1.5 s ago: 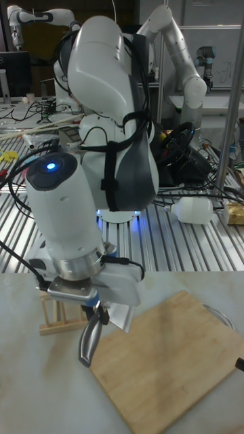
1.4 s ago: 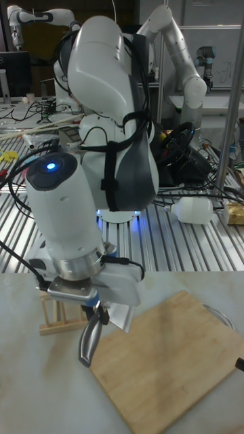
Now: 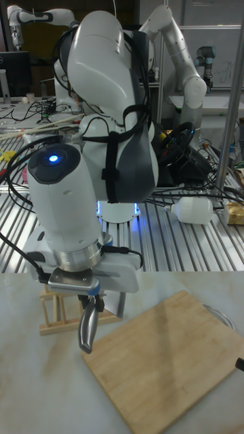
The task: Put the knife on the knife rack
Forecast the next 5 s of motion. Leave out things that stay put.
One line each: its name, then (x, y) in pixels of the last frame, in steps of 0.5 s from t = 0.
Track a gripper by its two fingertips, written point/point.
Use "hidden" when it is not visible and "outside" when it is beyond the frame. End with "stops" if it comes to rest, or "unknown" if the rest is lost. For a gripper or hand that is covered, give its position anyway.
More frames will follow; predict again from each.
steel cleaver knife: (100, 304) (100, 303) (99, 303) (99, 302) (96, 291) (90, 283) (86, 279) (83, 278) (80, 277) stops
robot gripper: (86, 310)/(100, 312) (86, 309)/(100, 312) (85, 309)/(99, 311) (85, 308)/(99, 311) (82, 296)/(96, 299) (77, 289)/(91, 291) (73, 284)/(87, 286) (70, 282)/(84, 284) (67, 280)/(81, 283) (66, 281)/(81, 284) (66, 282)/(80, 285)

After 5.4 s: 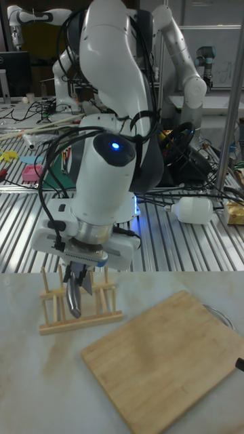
steel cleaver knife: (79, 278) (80, 281) (81, 285) (82, 288) (83, 292) (83, 293) (83, 293) (83, 293) (83, 293) (83, 293) (83, 295)
wooden peg rack: (80, 302) (80, 302) (81, 301) (82, 300) (83, 300) stops
robot gripper: (66, 282)/(80, 286) (68, 285)/(82, 289) (69, 288)/(83, 293) (70, 291)/(84, 296) (72, 294)/(85, 300) (72, 295)/(85, 301) (72, 295)/(85, 301) (72, 295)/(85, 301) (72, 295)/(85, 301) (72, 295)/(85, 301) (69, 293)/(87, 302)

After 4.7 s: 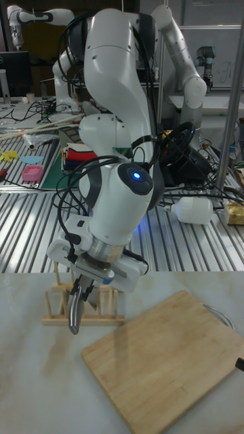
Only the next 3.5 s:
steel cleaver knife: (83, 293) (83, 296) (83, 300) (83, 303) stops
robot gripper: (72, 294)/(85, 301) (67, 293)/(89, 303) (63, 291)/(93, 304) (60, 288)/(97, 304) (63, 283)/(101, 295) (67, 278)/(106, 288) (72, 274)/(112, 281) (77, 270)/(117, 274)

